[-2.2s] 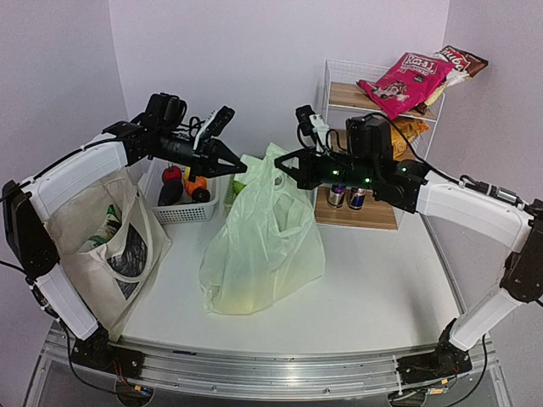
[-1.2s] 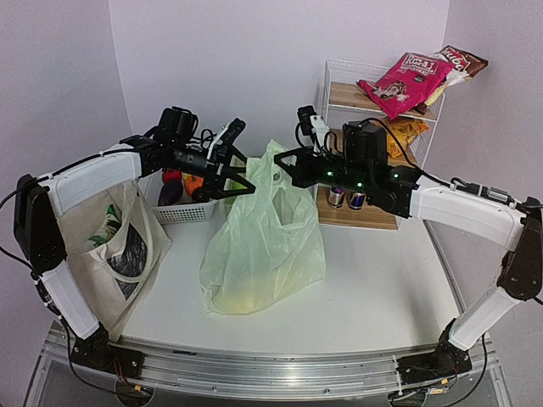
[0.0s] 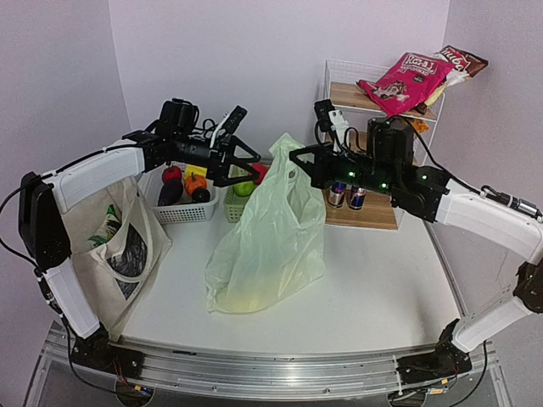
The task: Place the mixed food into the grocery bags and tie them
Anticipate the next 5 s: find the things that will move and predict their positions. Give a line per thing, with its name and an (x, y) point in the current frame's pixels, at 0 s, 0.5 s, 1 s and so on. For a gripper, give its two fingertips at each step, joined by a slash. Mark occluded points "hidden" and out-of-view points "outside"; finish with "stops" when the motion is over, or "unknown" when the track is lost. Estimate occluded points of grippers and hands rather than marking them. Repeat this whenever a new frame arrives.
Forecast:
robot's left gripper: (259, 159)/(258, 175) (264, 151)/(270, 164) (265, 147)/(272, 162) (279, 157)/(278, 173) (280, 165)/(279, 167) (275, 164)/(270, 175) (279, 165)/(281, 172) (276, 171)/(276, 172) (271, 177)/(271, 177) stops
robot's right gripper: (292, 155)/(292, 154) (291, 169)/(291, 169) (290, 168)/(291, 168) (292, 167)/(293, 167) (290, 159)/(290, 158) (289, 156)/(289, 156) (286, 150)/(286, 150) (284, 157)/(288, 156) (291, 178)/(302, 157) (270, 195)/(278, 167) (267, 197)/(274, 170)

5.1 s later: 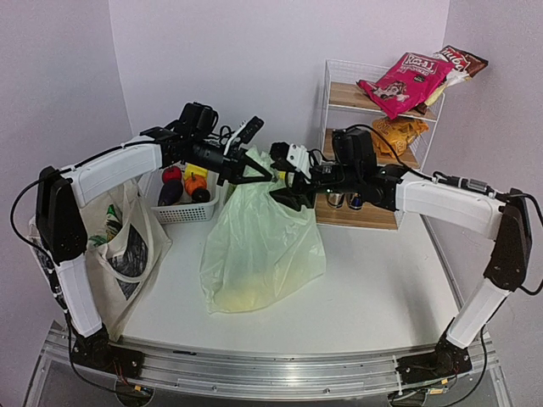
light green plastic bag: (261, 242) (261, 242) (262, 240) (268, 242) (275, 245) (279, 247) stops
robot's left gripper: (270, 177)/(270, 177) (270, 178)/(270, 178) (266, 169)/(263, 178) (255, 153)/(255, 180) (268, 172)/(269, 202) (274, 205)/(274, 206) (270, 199)/(269, 200) (264, 207)/(264, 208) (250, 166)/(251, 193) (266, 206)/(266, 222) (262, 210)/(263, 226)
robot's right gripper: (265, 196)/(272, 169) (257, 194)/(260, 182) (263, 186)/(263, 186) (284, 183)/(285, 182) (278, 201)/(279, 201) (279, 201)/(280, 201) (286, 208)/(286, 208) (282, 217)/(282, 217) (275, 220)/(275, 220) (271, 211)/(271, 211) (272, 213)/(272, 213)

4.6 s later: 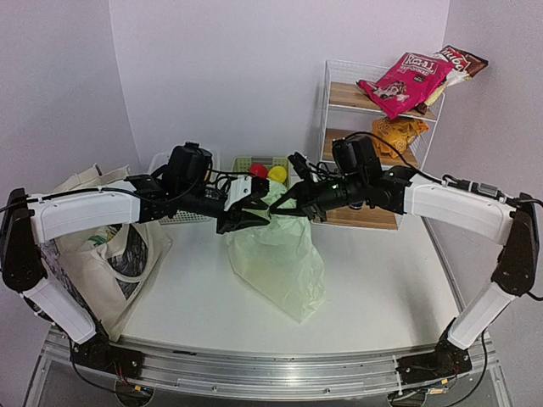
light green plastic bag: (277, 249) (277, 249) (276, 249) (276, 249) (275, 249) (271, 267) (268, 277) stops
robot's left gripper: (267, 208)/(267, 222) (263, 211)/(264, 227) (265, 209)/(265, 224) (265, 211)/(265, 220) (267, 212)/(267, 213) (252, 236)/(252, 237) (237, 256)/(237, 256) (232, 261)/(232, 262) stops
robot's right gripper: (271, 210)/(272, 211) (271, 212)/(271, 212) (270, 211)/(270, 212) (269, 211)/(270, 211) (268, 210)/(268, 211) (264, 237)/(264, 237) (250, 258)/(250, 258) (243, 264)/(247, 262) (248, 285)/(265, 268) (262, 243)/(281, 229) (257, 233)/(275, 227)

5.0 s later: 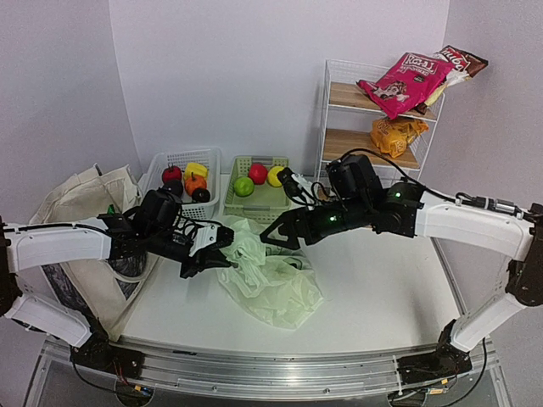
robot's left gripper: (229, 263)/(229, 264) (229, 263)/(229, 264) (229, 263)/(229, 264) (229, 263)/(229, 263) (226, 255)/(226, 261) (224, 245)/(223, 253) (232, 245)/(230, 255) (234, 239)/(232, 255) (231, 243)/(230, 250) (231, 244)/(231, 245) (230, 237)/(230, 238)
robot's right gripper: (261, 238)/(279, 231) (248, 257)/(262, 256) (270, 242)/(270, 242) (270, 260)/(270, 260) (251, 267)/(252, 267) (244, 263)/(245, 263) (236, 252)/(237, 252) (232, 252)/(232, 252) (228, 246)/(229, 246) (242, 248)/(249, 245) (267, 243)/(282, 235)

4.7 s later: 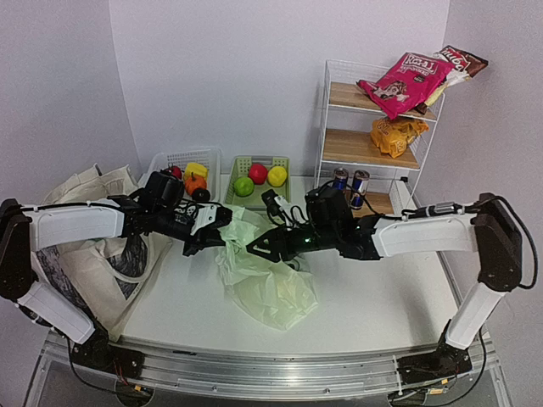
light green plastic bag: (266, 271) (266, 270) (265, 268) (263, 268) (259, 269) (257, 266) (259, 263) (260, 271) (256, 269) stops
robot's left gripper: (231, 242)/(231, 243) (229, 235)/(229, 236) (233, 231)/(233, 231) (240, 223)/(241, 227) (223, 177)/(230, 213) (246, 209)/(235, 244) (224, 201)/(224, 201) (229, 237)/(228, 238) (236, 233)/(236, 233) (238, 220)/(237, 220) (237, 225)/(237, 226)
robot's right gripper: (249, 248)/(258, 243) (267, 243)/(285, 234) (247, 240)/(267, 230) (237, 238)/(241, 236) (255, 239)/(256, 238) (250, 239)/(250, 238) (306, 219)/(307, 219) (306, 210)/(307, 210) (251, 231)/(252, 230) (239, 240)/(246, 229) (240, 239)/(247, 226)

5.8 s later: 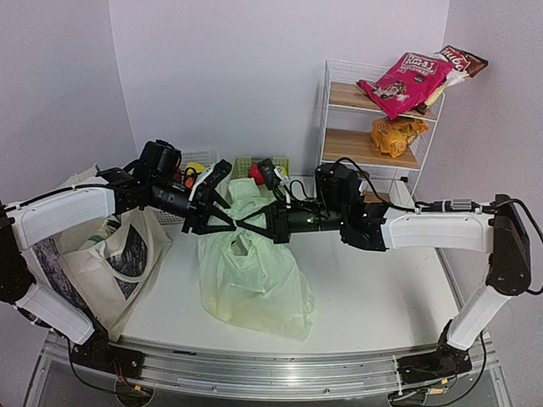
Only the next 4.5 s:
robot's left gripper: (237, 216)/(236, 226) (239, 201)/(229, 225) (243, 205)/(242, 206) (241, 210)/(241, 210) (241, 210)/(241, 211) (247, 212)/(239, 227) (256, 212)/(246, 226) (264, 216)/(261, 223) (263, 216)/(262, 220) (263, 216)/(263, 216)
robot's right gripper: (238, 222)/(238, 222) (236, 224)/(236, 224) (238, 229)/(239, 228) (262, 217)/(275, 201) (259, 210)/(261, 208) (266, 212)/(266, 211) (282, 209)/(283, 208) (286, 217)/(287, 217) (286, 206)/(286, 206) (291, 195)/(291, 195)

